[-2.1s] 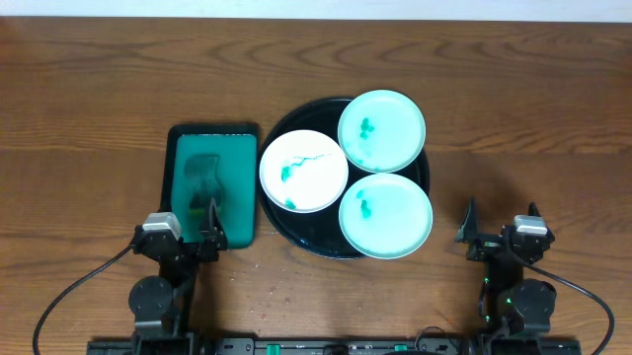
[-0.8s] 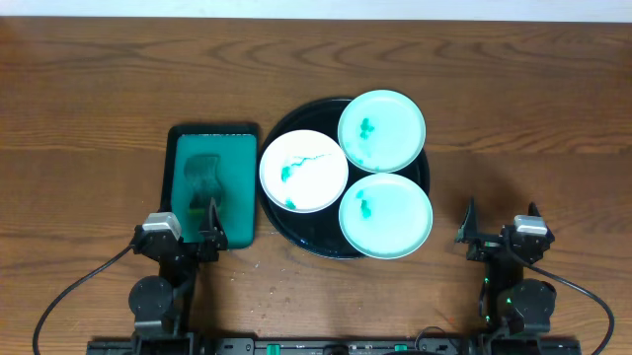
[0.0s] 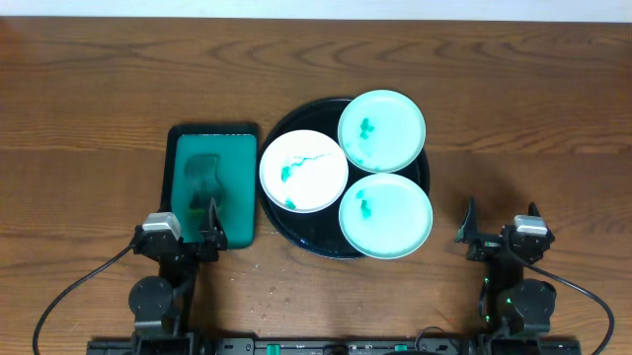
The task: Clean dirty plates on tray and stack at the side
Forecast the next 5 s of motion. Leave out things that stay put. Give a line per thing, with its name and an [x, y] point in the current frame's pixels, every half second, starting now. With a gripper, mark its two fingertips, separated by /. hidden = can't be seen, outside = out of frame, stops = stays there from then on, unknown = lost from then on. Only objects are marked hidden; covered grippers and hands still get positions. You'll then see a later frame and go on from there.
robot's left gripper: [170, 204]/[210, 200] [169, 204]/[209, 199] [165, 188]/[207, 180] [184, 202]/[224, 187] [188, 220]/[235, 200] stops
robot's right gripper: [474, 198]/[529, 204] [474, 198]/[529, 204] [474, 198]/[529, 205] [473, 198]/[529, 204] [473, 198]/[529, 204] [460, 194]/[518, 189] [428, 158]/[475, 142] [360, 170]/[394, 161] [330, 183]/[365, 171] [326, 178]/[352, 178] [333, 175]/[346, 176]

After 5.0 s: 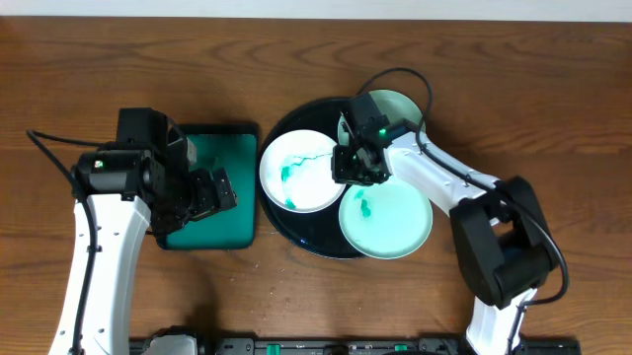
green sponge: [203, 184] [203, 184] [203, 184] [203, 184] [203, 184] [203, 178] [201, 169] [198, 152] [185, 116] [186, 118] [208, 148]
robot's left gripper: [188, 220]/[235, 200] [195, 215]/[226, 202] [185, 192]/[210, 183] [196, 191]/[216, 183] [182, 185]/[201, 177] [189, 186]/[209, 178] [202, 185]/[205, 184] [193, 153]/[196, 152] [177, 121]/[180, 120] [174, 119]/[177, 118] [183, 143]/[186, 142]

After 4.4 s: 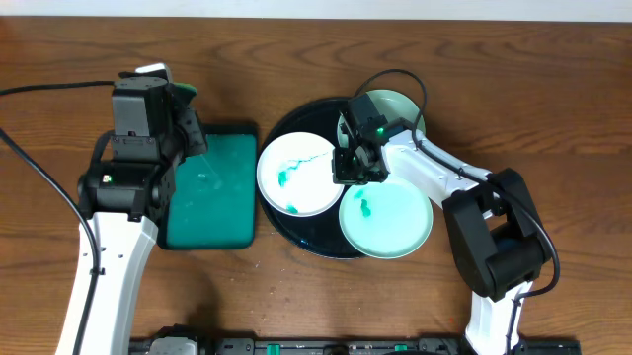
white plate: [301, 175] [301, 175] [301, 176] [301, 176] [302, 176] [303, 177] [303, 177] [303, 177] [304, 187] stops
green sponge: [182, 112] [203, 142] [225, 172] [280, 169] [283, 173] [292, 176] [311, 172] [323, 177] [321, 192] [304, 197] [299, 192]
robot's left gripper: [175, 118]/[178, 118] [177, 132]/[180, 131] [218, 170]/[221, 169] [278, 166]/[280, 165] [271, 173]/[273, 172] [287, 177]/[289, 176] [316, 170]/[319, 169] [331, 174]/[333, 173] [325, 198]/[327, 197] [300, 200]/[302, 199] [270, 193]/[272, 192]

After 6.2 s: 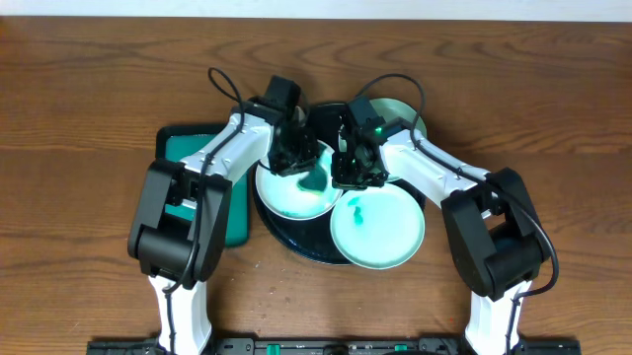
white plate: [300, 178] [299, 186] [299, 187] [300, 186] [303, 183] [306, 181] [302, 168] [295, 153] [312, 161] [328, 163] [322, 149]
mint green plate: [377, 226] [384, 220] stops
mint green plate: [383, 139] [374, 135] [373, 135] stops
green sponge: [312, 169] [313, 187] [281, 182] [245, 172] [227, 179] [208, 186] [204, 190] stops
robot's left gripper: [314, 167]/[316, 166] [315, 189]/[317, 188] [284, 189]/[287, 189] [232, 165]/[235, 165] [197, 171]/[200, 170] [196, 187]/[199, 186] [194, 187]/[202, 184] [192, 188]/[206, 184] [193, 188]/[205, 184] [201, 185]/[205, 183] [193, 189]/[216, 181]
robot's right gripper: [340, 184]/[340, 184] [340, 186]/[340, 186] [340, 188]/[340, 188] [340, 189]/[340, 189] [341, 189]/[341, 189] [348, 180]/[348, 180] [331, 189]/[331, 189] [340, 154]/[340, 154] [356, 158]/[356, 158] [371, 163]/[371, 163] [364, 143]/[364, 143]

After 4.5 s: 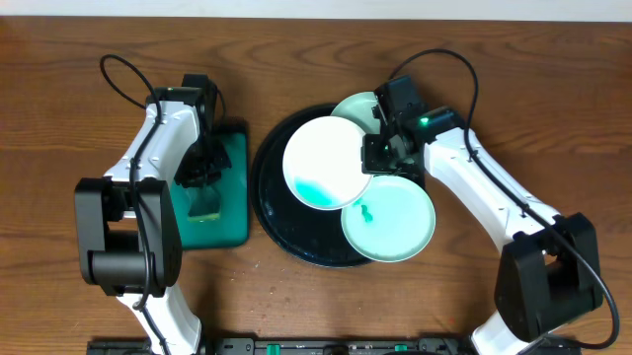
white plate: [328, 163] [322, 149] [312, 147] [313, 138] [317, 138] [313, 141] [310, 152] [308, 173] [379, 132] [473, 130] [531, 141]
robot's right gripper: [371, 163]/[371, 163] [364, 143]/[364, 143] [352, 126]/[352, 126] [339, 117]/[339, 117] [335, 114]/[335, 114] [334, 116]/[334, 116] [330, 119]/[330, 119] [330, 152]/[330, 152] [402, 130]/[402, 130] [552, 143]/[552, 143] [563, 173]/[563, 173]

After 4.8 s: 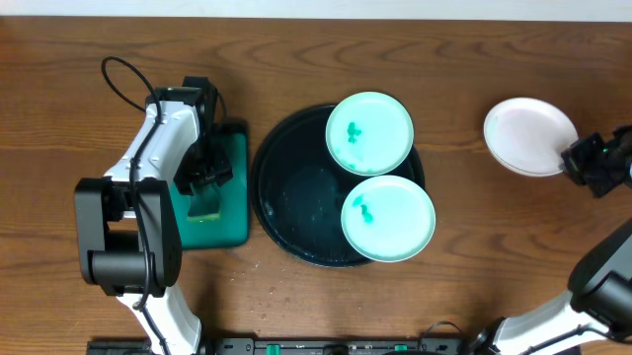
white plate: [530, 137] [531, 147] [519, 149] stops
mint green plate: [388, 219] [388, 219] [388, 219] [388, 219] [388, 219] [387, 218] [380, 217] [358, 215] [347, 211] [343, 209] [341, 208]
robot's right gripper: [565, 165]/[565, 165] [564, 175]/[564, 175] [554, 172]/[560, 181] [466, 160]/[480, 171] [432, 166]/[455, 171] [418, 213]/[440, 221] [424, 230]/[424, 230] [395, 216]/[395, 216] [386, 210]/[386, 210] [381, 209]/[381, 209] [380, 210]/[380, 210]

